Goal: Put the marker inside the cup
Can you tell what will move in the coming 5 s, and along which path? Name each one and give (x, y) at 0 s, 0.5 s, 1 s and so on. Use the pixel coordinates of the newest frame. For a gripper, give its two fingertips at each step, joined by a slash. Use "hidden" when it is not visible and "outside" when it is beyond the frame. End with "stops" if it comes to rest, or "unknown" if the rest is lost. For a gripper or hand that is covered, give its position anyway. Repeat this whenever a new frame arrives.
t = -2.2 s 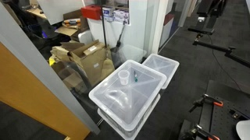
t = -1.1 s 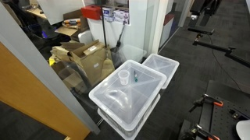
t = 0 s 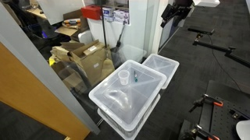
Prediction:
gripper: (173, 26)/(162, 26) (169, 32)/(157, 32) (163, 38)/(151, 37) (158, 46)/(146, 44) (158, 46)/(146, 45) (157, 47)/(145, 45) (154, 51)/(143, 49) (151, 54)/(140, 53) (147, 60)/(137, 59) (145, 63)/(135, 62) (144, 68)/(134, 67)

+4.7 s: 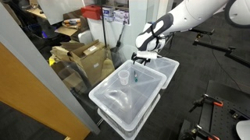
green-capped marker: (136, 76) (136, 76) (136, 76) (136, 76) (136, 76) (136, 76) (136, 76) (136, 76) (134, 73) (132, 65) (129, 63)
gripper: (144, 65)/(134, 64) (143, 68)/(134, 67) (143, 71)/(134, 70) (143, 71)/(134, 70) (143, 72)/(133, 71) (141, 72)/(132, 72) (140, 74)/(133, 73) (137, 74)/(135, 74) (136, 71)/(134, 71) (133, 63)/(132, 63) (130, 59)/(128, 58)

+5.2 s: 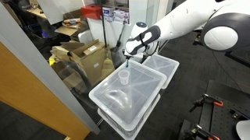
green-capped marker: (127, 61) (127, 61) (127, 62) (127, 63) (127, 65) (127, 67) (127, 68) (127, 70) (125, 70) (124, 72) (123, 73)
gripper: (129, 58)/(127, 58) (128, 58)/(126, 58) (128, 59)/(126, 58) (129, 60)/(127, 60) (128, 60)/(126, 61) (128, 61)/(126, 62) (128, 63)/(126, 63) (127, 64)/(125, 64) (125, 64)/(123, 64) (123, 64)/(121, 64) (122, 65)/(120, 65)

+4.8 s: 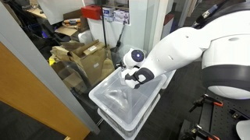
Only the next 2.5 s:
gripper: (122, 65)/(120, 65) (122, 65)/(119, 66) (124, 63)/(117, 65) (126, 60)/(116, 62) (127, 55)/(116, 55) (128, 50)/(117, 49)

